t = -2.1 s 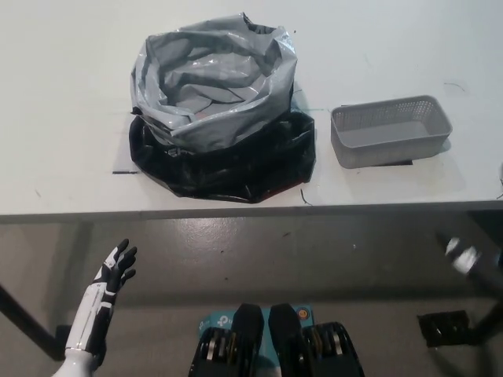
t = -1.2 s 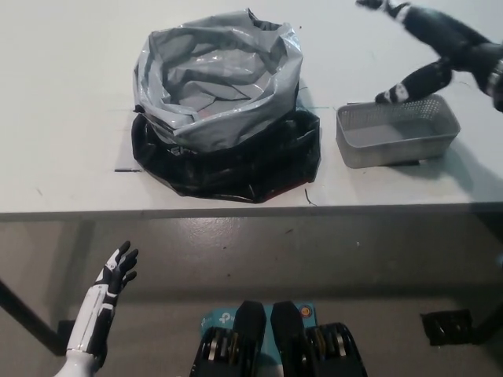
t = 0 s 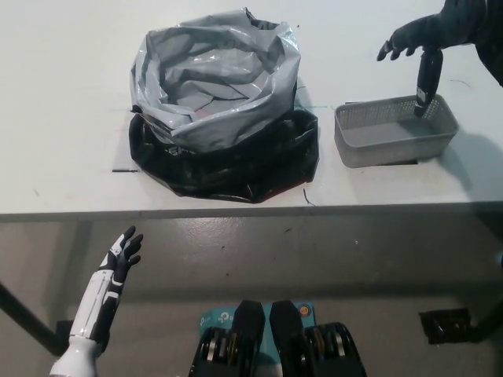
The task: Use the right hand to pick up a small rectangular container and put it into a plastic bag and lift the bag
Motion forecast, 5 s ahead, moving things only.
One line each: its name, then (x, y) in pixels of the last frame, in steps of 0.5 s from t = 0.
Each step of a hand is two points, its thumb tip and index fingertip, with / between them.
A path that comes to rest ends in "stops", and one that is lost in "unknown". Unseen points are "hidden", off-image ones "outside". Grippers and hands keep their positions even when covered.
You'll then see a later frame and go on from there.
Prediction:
small gray perforated container: (395, 131) (395, 131) (391, 128) (382, 122) (379, 121) (377, 121) (375, 116) (375, 109) (365, 116) (373, 84) (386, 29)
left robot hand: (139, 257)/(134, 227) (139, 257)/(134, 227) (139, 255)/(134, 226) (138, 251)/(134, 221) (137, 245)/(132, 216) (136, 241)/(131, 212) (136, 236)/(131, 207) (137, 229)/(132, 200) (138, 229)/(134, 199) (141, 233)/(134, 200) (143, 236)/(134, 202)
right robot hand: (418, 115)/(378, 60) (412, 138)/(380, 88) (392, 145)/(366, 101) (382, 146)/(357, 101) (381, 154)/(357, 110) (382, 159)/(361, 119) (373, 144)/(364, 109) (359, 119)/(376, 89) (353, 99)/(376, 88) (384, 60)/(393, 67) (412, 17)/(415, 24)

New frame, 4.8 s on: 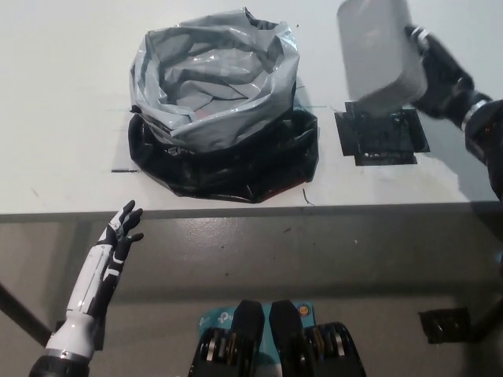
small gray perforated container: (380, 49) (395, 0) hidden hidden (168, 9) (194, 60) (192, 78) (198, 79) (202, 97) stops
left robot hand: (142, 235)/(134, 201) (143, 239)/(134, 204) (145, 245)/(135, 210) (150, 261)/(141, 225) (154, 262)/(145, 225) (156, 260)/(148, 223) (157, 257)/(150, 221) stops
right robot hand: (406, 29)/(409, 40) (420, 0)/(424, 0) outside outside outside (182, 19)/(189, 10) (189, 34)/(183, 22) (186, 27)/(193, 10) (169, 36)/(188, 0) (178, 31)/(200, 0) outside

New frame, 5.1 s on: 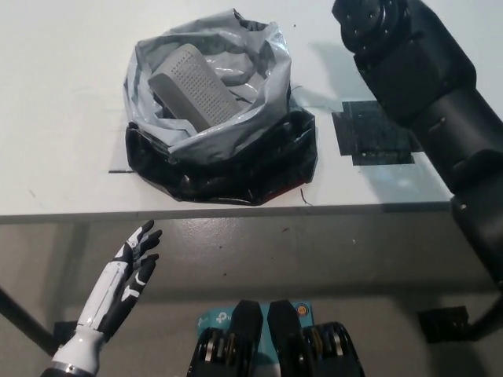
small gray perforated container: (199, 94) (199, 94) (199, 94) (199, 94) (199, 92) (200, 92) (202, 93) (208, 94) (211, 99) (211, 107) (204, 98)
black and gray plastic bag: (219, 112) (219, 112) (219, 112) (219, 112) (219, 112) (220, 113) (221, 113) (224, 114) (225, 114) (220, 104) (204, 71)
left robot hand: (157, 256)/(152, 221) (155, 262)/(154, 221) (155, 262)/(155, 220) (157, 263)/(155, 220) (157, 265)/(155, 221) (157, 270)/(155, 227) (160, 273)/(155, 229) (160, 273)/(156, 229) (164, 269)/(157, 225) (174, 267)/(160, 221) (178, 264)/(163, 217)
right robot hand: outside (274, 42)/(303, 0) (262, 48)/(284, 0) (257, 24)/(303, 0) (260, 26)/(302, 0) (250, 70)/(282, 0) (250, 83)/(275, 9) (274, 104)/(295, 49) (287, 88)/(301, 50) (281, 44)/(299, 16) (271, 0)/(287, 0)

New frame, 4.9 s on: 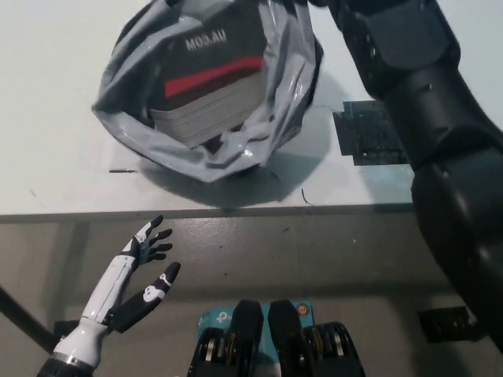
small gray perforated container: (211, 108) (179, 57) hidden hidden (174, 116) (187, 101) (189, 96) stops
black and gray plastic bag: (212, 79) (173, 37) (135, 15) (129, 20) (182, 83) (200, 85) (205, 87) stops
left robot hand: (178, 264)/(162, 217) (180, 262)/(166, 216) (183, 263)/(170, 217) (187, 262)/(177, 215) (193, 260)/(179, 214) (196, 258)/(183, 211) (200, 261)/(188, 213) (193, 251)/(190, 209) (190, 238)/(192, 200) (186, 238)/(189, 203) (177, 263)/(178, 231)
right robot hand: (271, 0)/(287, 0) outside outside outside outside (222, 3)/(232, 0) outside outside (368, 53)/(438, 0) (368, 165)/(427, 96) (368, 298)/(422, 210)

